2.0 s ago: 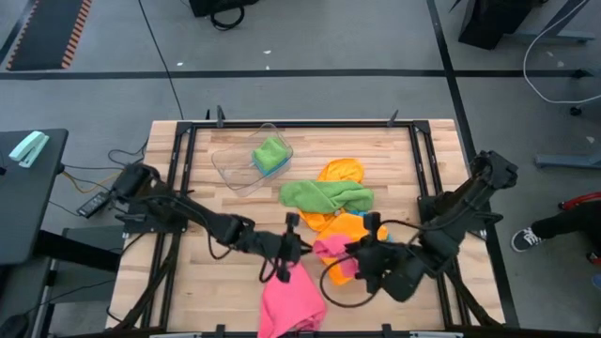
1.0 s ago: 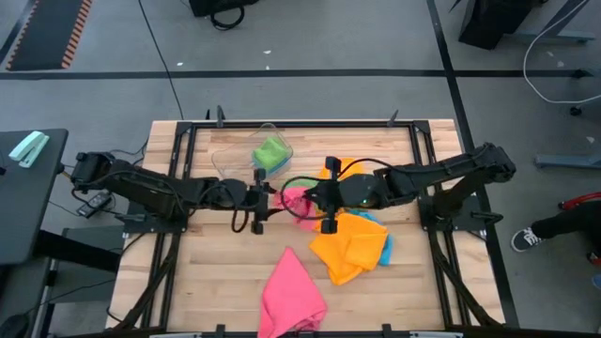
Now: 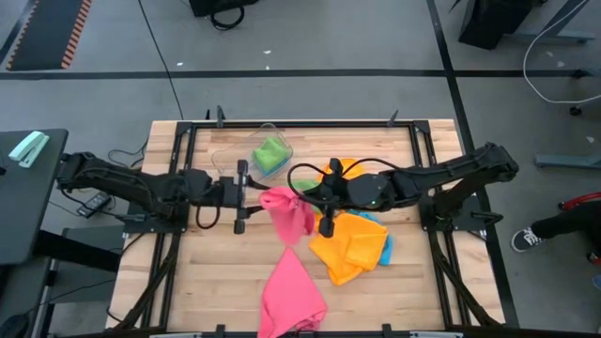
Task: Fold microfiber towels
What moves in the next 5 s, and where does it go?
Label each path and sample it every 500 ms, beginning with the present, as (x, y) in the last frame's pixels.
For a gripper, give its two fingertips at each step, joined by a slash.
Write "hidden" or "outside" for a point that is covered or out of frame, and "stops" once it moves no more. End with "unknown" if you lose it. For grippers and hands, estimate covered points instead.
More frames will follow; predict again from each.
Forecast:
pink microfiber towel: (288, 212) (297, 219) (292, 232) (287, 245) (284, 253) (285, 243) (287, 233) (287, 226) (286, 222) stops
robot's left gripper: (277, 190)/(276, 205) (271, 207)/(270, 213) (266, 226)/(265, 227) (263, 228)/(261, 231) (249, 248)/(248, 249) (264, 218)/(264, 219) (269, 199)/(268, 200) (269, 199)/(269, 199) (267, 192)/(267, 197) (269, 194)/(268, 200) (271, 227)/(268, 233)
robot's right gripper: (298, 196)/(298, 194) (301, 209)/(302, 208) (301, 212)/(301, 211) (297, 222)/(298, 220) (295, 241)/(295, 240) (293, 219)/(294, 218) (294, 204)/(294, 203) (297, 191)/(298, 190) (301, 189)/(305, 182) (299, 208)/(301, 199) (301, 239)/(300, 230)

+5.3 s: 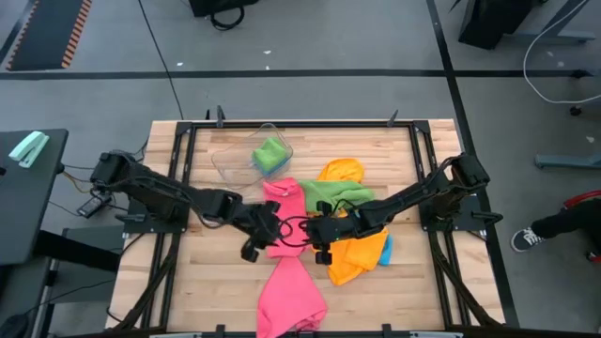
robot's left gripper: (283, 237)/(279, 245) (291, 245)/(286, 258) (287, 242)/(285, 250) (294, 241)/(292, 248) (298, 210)/(297, 216) (296, 190)/(295, 199) (295, 191)/(295, 197) (291, 179)/(291, 179) (290, 182)/(290, 186) (285, 209)/(282, 218) (281, 233)/(278, 242)
robot's right gripper: (303, 240)/(304, 231) (304, 240)/(306, 231) (302, 248)/(303, 239) (309, 257)/(310, 249) (312, 268)/(313, 259) (312, 266)/(313, 258) (312, 266)/(313, 257) (312, 266)/(313, 257) (312, 266)/(313, 257) (314, 265)/(315, 256) (307, 258)/(308, 249)

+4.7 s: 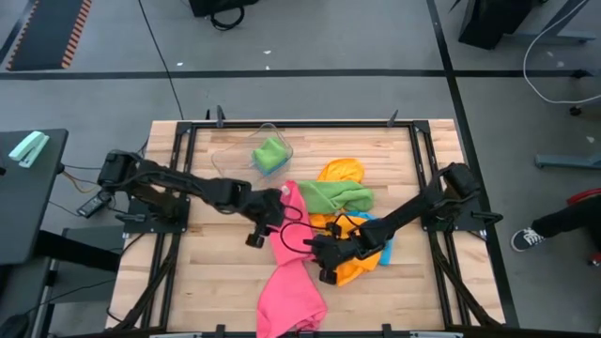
robot's left gripper: (282, 223)/(279, 232) (281, 236)/(278, 245) (284, 237)/(281, 245) (284, 237)/(281, 244) (285, 238)/(282, 245) (284, 239)/(281, 246) (286, 240)/(284, 247) (285, 237)/(284, 250) (286, 243)/(285, 253) (284, 241)/(284, 248) (283, 242)/(283, 247)
robot's right gripper: (313, 261)/(314, 252) (307, 257)/(307, 247) (303, 259)/(303, 250) (304, 253)/(304, 249) (293, 246)/(293, 243) (289, 235)/(289, 232) (288, 235)/(289, 233) (290, 238)/(290, 235) (287, 242)/(287, 239) (289, 241)/(289, 239) (293, 250)/(293, 241)

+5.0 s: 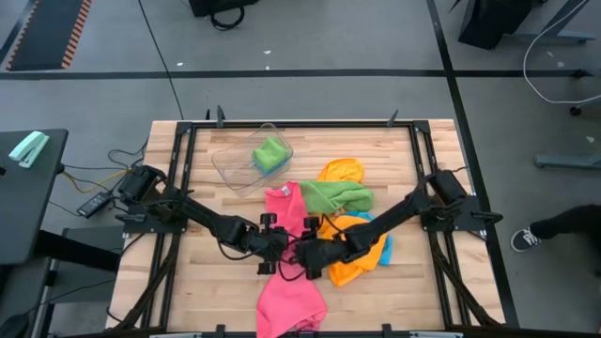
robot's right gripper: (293, 250)/(293, 241) (298, 253)/(297, 242) (297, 247)/(297, 236) (296, 241)/(297, 235) (297, 242)/(297, 240) (304, 259)/(303, 256) (304, 261)/(303, 257) (300, 262)/(301, 249) (298, 255)/(299, 243) (307, 253)/(308, 242) (309, 258)/(309, 256)

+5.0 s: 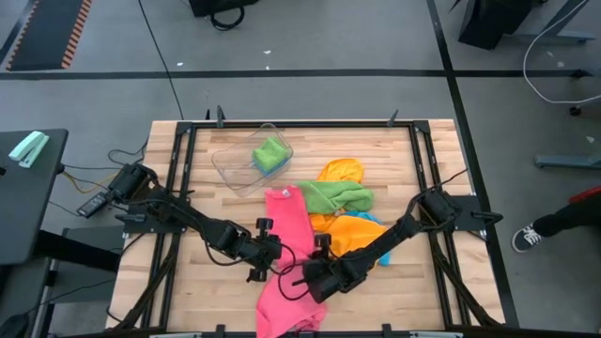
pink microfiber towel: (289, 229) (289, 231) (290, 234) (291, 236) (291, 236) (291, 236) (291, 236) (291, 236) (291, 236) (291, 237) (297, 253)
robot's left gripper: (278, 250)/(278, 252) (276, 251)/(276, 254) (273, 253)/(272, 256) (273, 254)/(271, 258) (274, 253)/(272, 258) (274, 253)/(272, 258) (273, 254)/(272, 257) (273, 254)/(272, 257) (273, 254)/(272, 258) (264, 252)/(263, 255) (265, 261)/(264, 264)
robot's right gripper: (309, 258)/(309, 256) (307, 263)/(307, 260) (311, 269)/(310, 260) (310, 271)/(309, 261) (315, 275)/(313, 265) (318, 275)/(312, 266) (317, 270)/(311, 262) (317, 269)/(312, 262) (314, 263)/(313, 261) (315, 267)/(314, 265) (319, 281)/(318, 278)

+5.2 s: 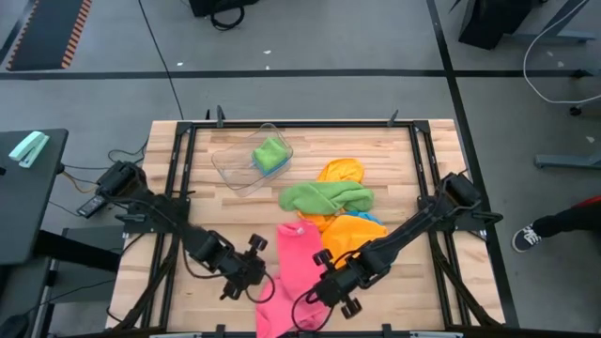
robot's left gripper: (264, 270)/(263, 272) (268, 269)/(266, 271) (269, 266)/(268, 268) (272, 267)/(271, 270) (278, 271)/(277, 274) (286, 275)/(285, 277) (294, 269)/(294, 270) (286, 262)/(285, 263) (290, 259)/(287, 272) (290, 261)/(288, 271) (288, 263)/(288, 264)
robot's right gripper: (323, 294)/(322, 291) (316, 271)/(316, 268) (316, 260)/(315, 257) (316, 257)/(316, 255) (317, 257)/(317, 251) (317, 254)/(317, 246) stops

